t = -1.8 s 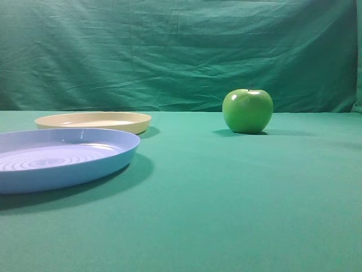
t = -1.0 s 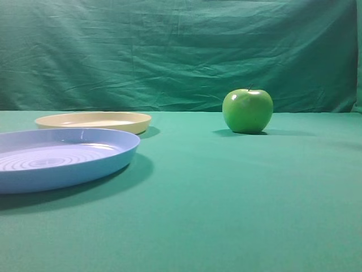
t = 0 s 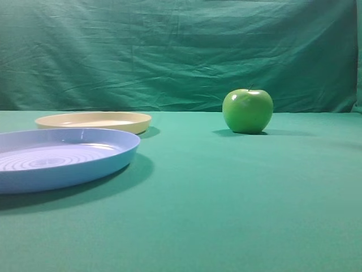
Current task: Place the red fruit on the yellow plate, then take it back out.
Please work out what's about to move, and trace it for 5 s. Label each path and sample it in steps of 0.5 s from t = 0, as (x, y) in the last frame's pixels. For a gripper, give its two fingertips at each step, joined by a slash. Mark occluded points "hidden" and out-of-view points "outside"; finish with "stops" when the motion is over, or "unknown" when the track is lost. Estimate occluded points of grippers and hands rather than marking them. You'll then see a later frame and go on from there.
red fruit: hidden hidden hidden hidden hidden (333, 51) (234, 21) (132, 57) (106, 97) (102, 107) (100, 112)
black robot gripper: outside outside outside outside outside (317, 54)/(346, 45) outside (98, 89)/(122, 80) (104, 68)/(126, 62) (113, 34)/(132, 34) outside

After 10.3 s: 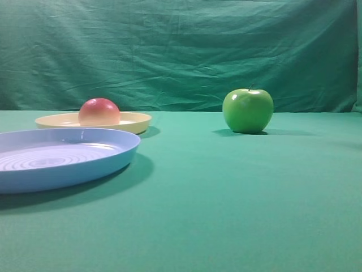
red fruit: (100, 112) (100, 112) (100, 112) (100, 112) (100, 112) (99, 108) (130, 44) (211, 5) (309, 12) (332, 83) (338, 131)
black robot gripper: outside outside outside (96, 67)/(112, 68) (81, 91)/(122, 91) (87, 108)/(119, 102) outside outside (312, 5)/(340, 0) (322, 85)/(350, 78) (312, 125)/(359, 116)

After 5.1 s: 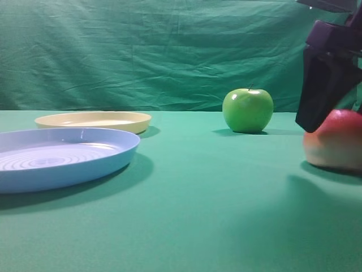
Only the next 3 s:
black robot gripper: (308, 131)/(361, 121) (331, 15)/(361, 3) outside outside outside outside outside

